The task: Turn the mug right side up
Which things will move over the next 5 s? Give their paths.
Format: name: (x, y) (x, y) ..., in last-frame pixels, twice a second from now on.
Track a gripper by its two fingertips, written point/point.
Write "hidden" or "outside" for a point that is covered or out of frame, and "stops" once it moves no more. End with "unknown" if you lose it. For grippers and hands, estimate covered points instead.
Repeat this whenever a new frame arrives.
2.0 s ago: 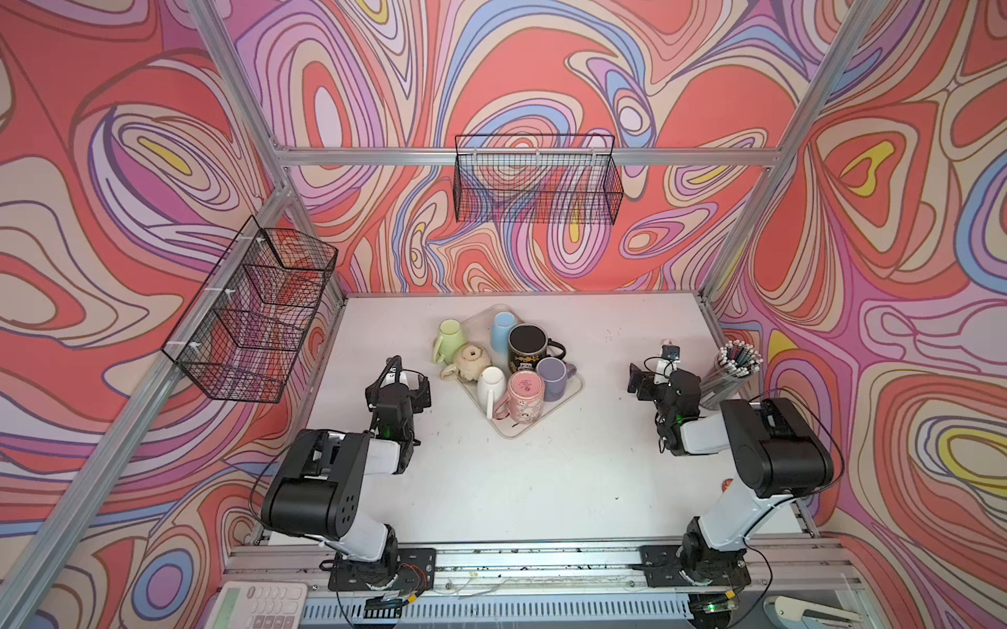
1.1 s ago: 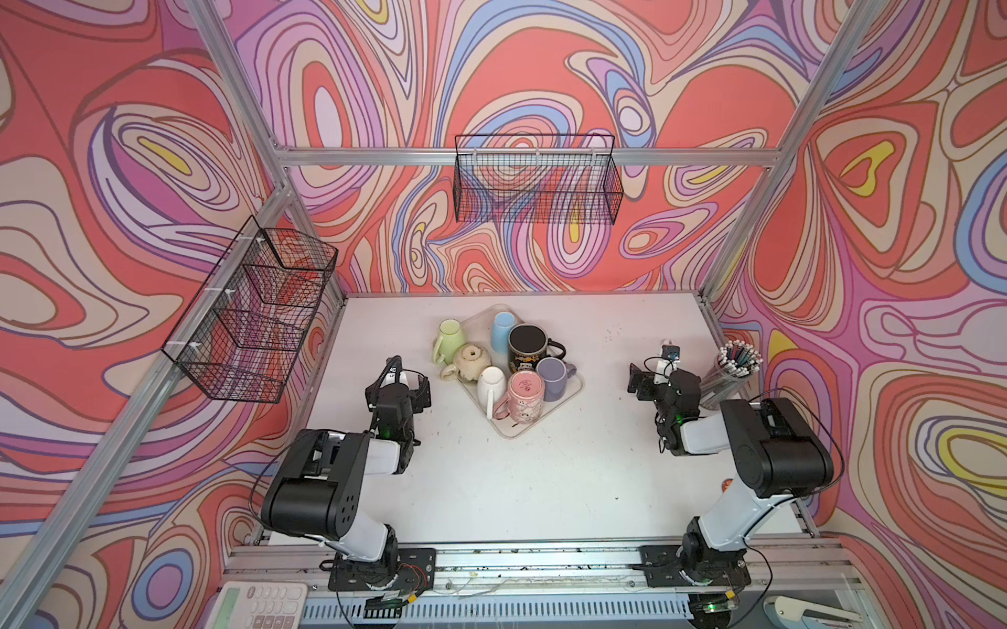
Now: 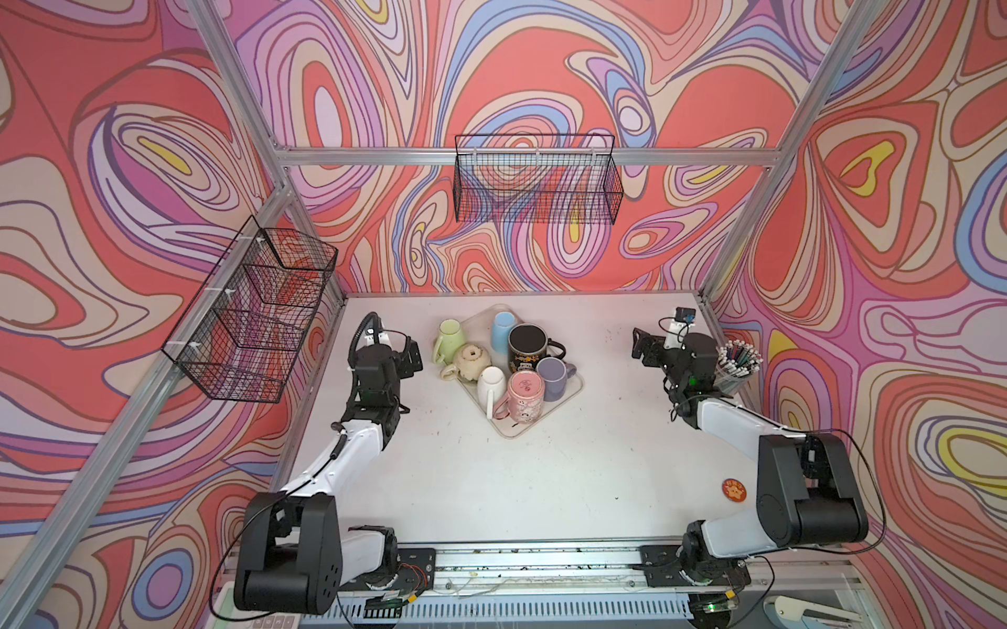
beige tray: (508, 370) (508, 370) (508, 370) (508, 370) (508, 370) (508, 370) (501, 368) (499, 369) (510, 379) (526, 392) (533, 405)
black skull mug: (529, 348) (529, 348) (529, 348) (529, 348) (529, 348) (529, 348) (523, 348) (522, 351) (534, 364) (551, 381) (561, 397)
light blue mug: (505, 332) (505, 332) (505, 332) (505, 332) (505, 332) (505, 332) (501, 330) (503, 331) (517, 341) (537, 354) (549, 368)
light green mug: (448, 340) (448, 340) (448, 340) (448, 340) (448, 340) (448, 340) (444, 335) (446, 334) (460, 338) (480, 345) (493, 352)
round beige mug: (469, 362) (469, 362) (469, 362) (469, 362) (469, 362) (469, 362) (463, 356) (463, 357) (473, 364) (488, 374) (498, 383)
white mug: (491, 388) (491, 388) (491, 388) (491, 388) (491, 388) (491, 388) (482, 384) (479, 385) (486, 394) (497, 406) (502, 418)
pink mug: (524, 396) (524, 396) (524, 396) (524, 396) (524, 396) (524, 396) (514, 395) (508, 397) (513, 410) (522, 428) (526, 443)
purple mug: (552, 377) (552, 377) (552, 377) (552, 377) (552, 377) (552, 377) (542, 379) (540, 384) (548, 400) (559, 422) (565, 440)
robot's left gripper: (367, 348)/(409, 340) (407, 368)/(436, 356) (443, 406)/(463, 395) (453, 408)/(470, 398) (461, 406)/(473, 398) (465, 398)/(474, 393) (465, 395)/(465, 395) (462, 395)/(463, 395) (465, 398)/(466, 398) (479, 412)/(480, 411) (487, 424)/(488, 423)
robot's right gripper: (634, 331)/(668, 334) (599, 348)/(617, 356) (583, 368)/(597, 376) (575, 372)/(586, 378) (573, 377)/(579, 380) (576, 378)/(577, 379) (568, 381)/(569, 381) (568, 386)/(568, 386) (574, 404)/(574, 404) (591, 434)/(591, 434) (601, 461)/(601, 461)

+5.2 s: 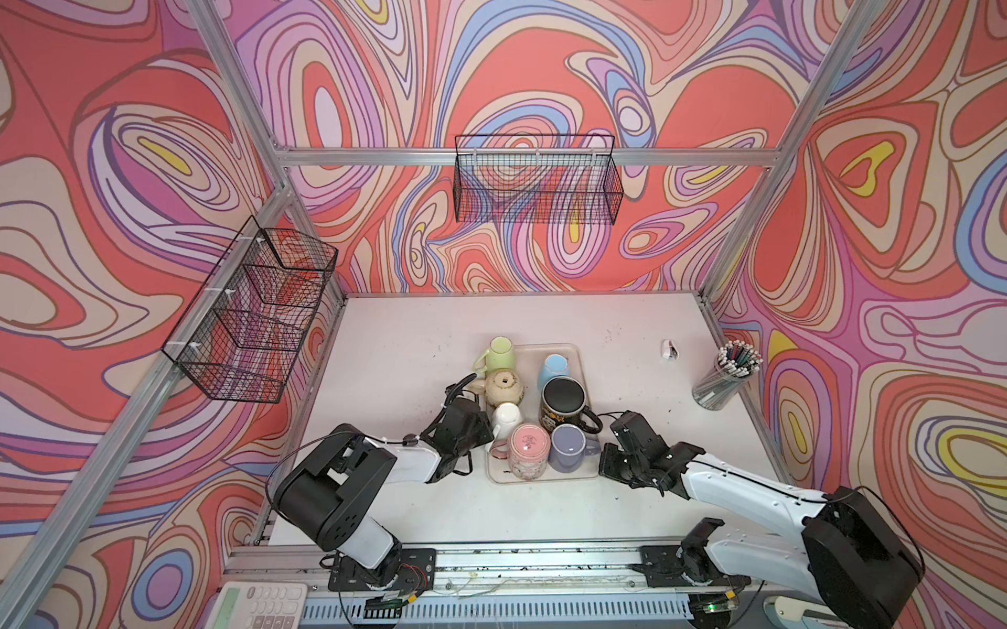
black skull mug: (565, 404) (566, 406) (563, 409) (557, 414) (557, 414) (557, 414) (555, 414) (555, 414) (554, 414) (549, 412) (545, 410)
robot's left gripper: (487, 426)/(488, 425) (488, 427)/(489, 427) (485, 433)/(486, 433) (468, 435)/(478, 431) (457, 423)/(469, 419) (444, 400)/(472, 395) (442, 396)/(477, 396) (441, 397)/(475, 400) (442, 406)/(476, 409) stops
robot's right gripper: (601, 466)/(601, 466) (602, 468)/(604, 469) (598, 448)/(609, 451) (599, 424)/(615, 424) (588, 408)/(605, 406) (573, 412)/(590, 405) (573, 423)/(590, 415) (574, 432)/(588, 423) (572, 433)/(584, 423) (568, 426)/(577, 419) (564, 426)/(573, 417)

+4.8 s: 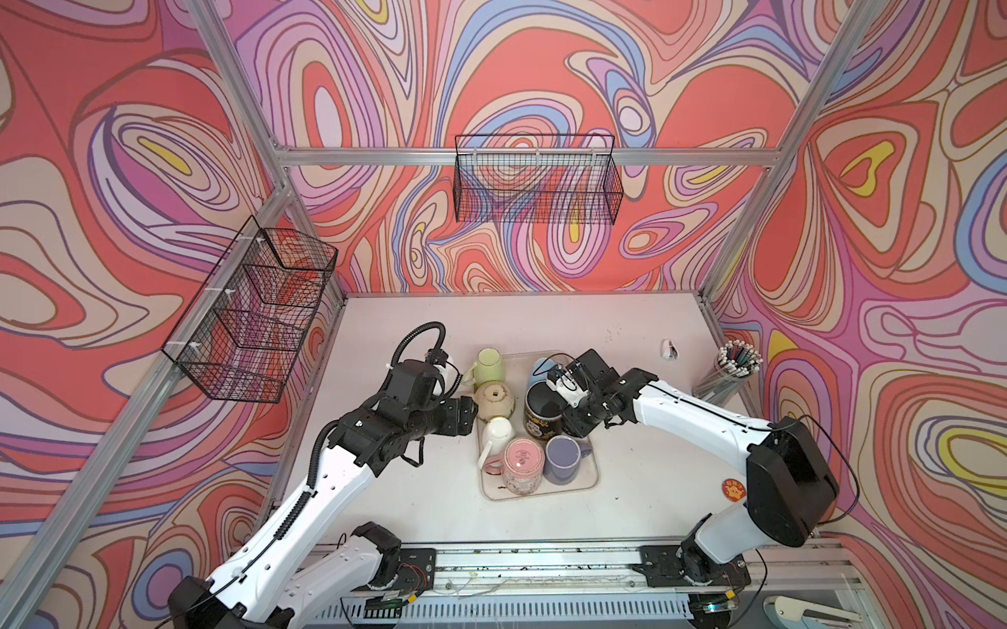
black skull mug: (546, 410) (544, 410) (543, 409) (544, 406) (545, 404) (546, 400) (545, 391) (540, 377) (534, 362) (528, 346) (520, 342)
robot's left gripper: (443, 405)/(477, 408) (443, 405)/(477, 408) (443, 406)/(477, 409) (442, 405)/(476, 409) (442, 405)/(476, 409) (441, 405)/(475, 408) (442, 406)/(476, 409) (446, 401)/(479, 402) (467, 407)/(496, 403) (485, 402)/(506, 399) (503, 388)/(517, 387)
robot's right gripper: (565, 424)/(574, 416) (564, 428)/(572, 420) (562, 424)/(567, 419) (561, 423)/(564, 420) (562, 423)/(566, 420) (562, 418)/(566, 415) (558, 410)/(562, 408) (553, 392)/(557, 391) (546, 384)/(549, 383) (541, 370)/(543, 370) (534, 368)/(535, 367)

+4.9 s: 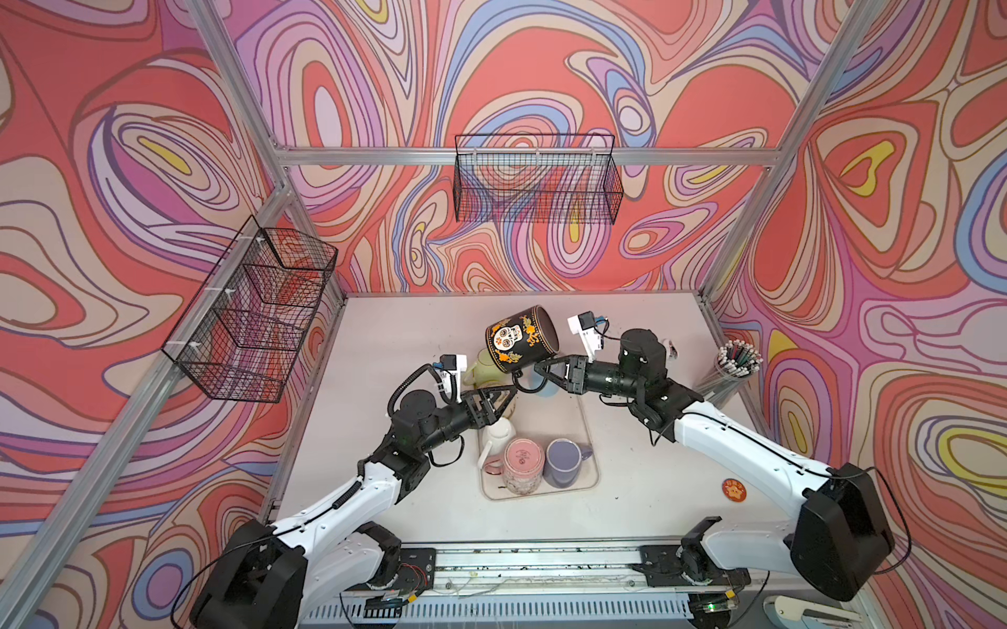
black skull mug: (521, 341) (514, 344) (513, 344) (513, 344) (513, 346) (504, 356) (483, 360) (448, 339) (426, 327) (419, 325) (408, 326)
robot's left gripper: (500, 392)/(515, 389) (509, 382)/(519, 381) (513, 379)/(519, 378) (516, 378)/(519, 377) (516, 378)/(517, 378) (503, 385)/(505, 385) (485, 388)/(488, 387) (454, 367)/(458, 364) (426, 347)/(431, 344) (418, 345)/(425, 343) (405, 347)/(412, 346)
robot's right gripper: (535, 367)/(537, 366) (530, 370)/(531, 370) (529, 373)/(530, 372) (527, 372)/(527, 372) (526, 372)/(526, 372) (522, 382)/(524, 381) (528, 389)/(531, 386) (532, 394)/(537, 390) (529, 398)/(536, 395) (525, 396)/(532, 392) (523, 392)/(530, 387)

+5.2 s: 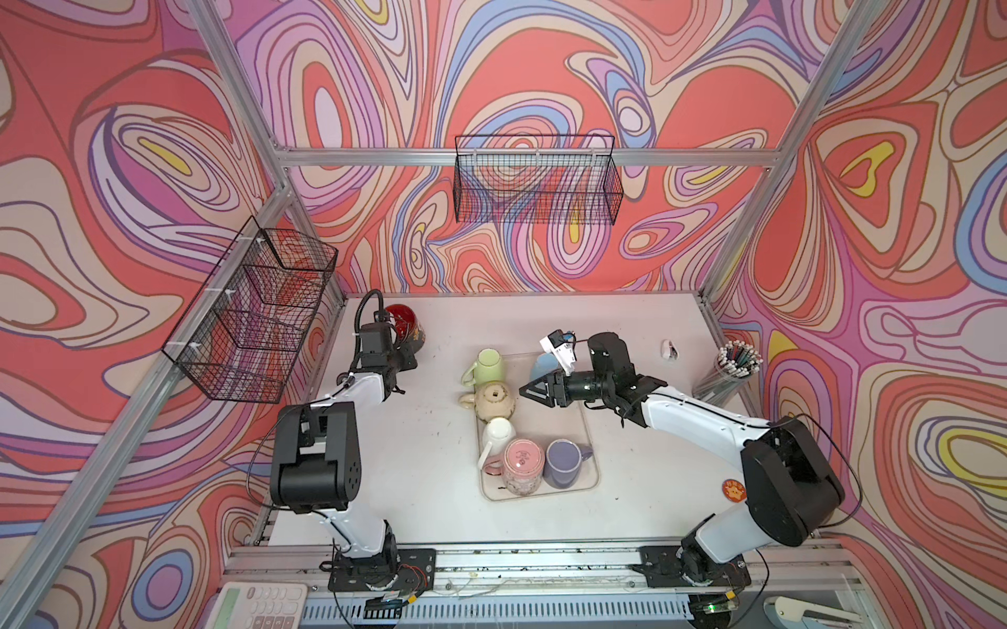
robot's left gripper: (401, 348)/(407, 347) (396, 334)/(401, 333) (395, 334)/(401, 333) (393, 332)/(402, 331) (385, 317)/(403, 314) (384, 301)/(414, 292) (422, 328)/(460, 319) (411, 365)/(452, 360) (409, 394)/(450, 391) stops
robot's right gripper: (520, 391)/(528, 387) (516, 390)/(524, 387) (515, 391)/(524, 388) (515, 388)/(524, 385) (521, 389)/(532, 385) (537, 396)/(551, 390) (559, 410)/(576, 403) (559, 353)/(577, 354) (558, 341)/(576, 341) (561, 350)/(579, 349) (571, 376)/(588, 375)

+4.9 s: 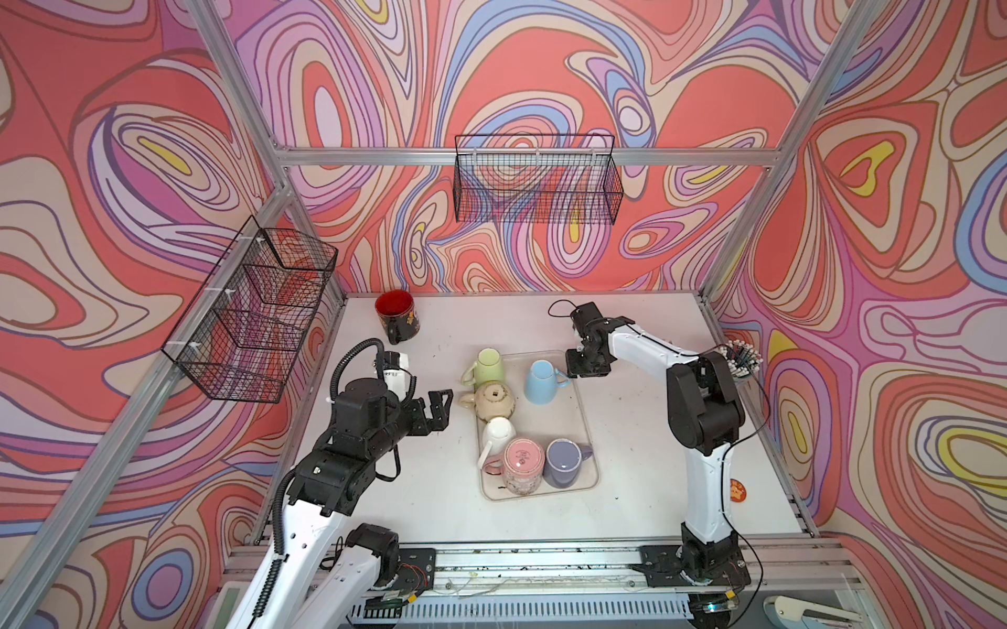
light blue mug: (541, 381) (538, 382) (540, 382) (537, 387) (534, 391) (533, 394) (532, 396) (532, 396) (532, 392) (532, 386) (527, 366)
robot's right gripper: (569, 374)/(587, 373) (560, 387)/(577, 385) (567, 363)/(585, 361) (557, 365)/(573, 364) (552, 399)/(568, 394) (557, 390)/(575, 384) (541, 406)/(558, 397) (537, 411)/(549, 405) (542, 409)/(545, 407) (542, 405)/(545, 403) (537, 384)/(540, 383)

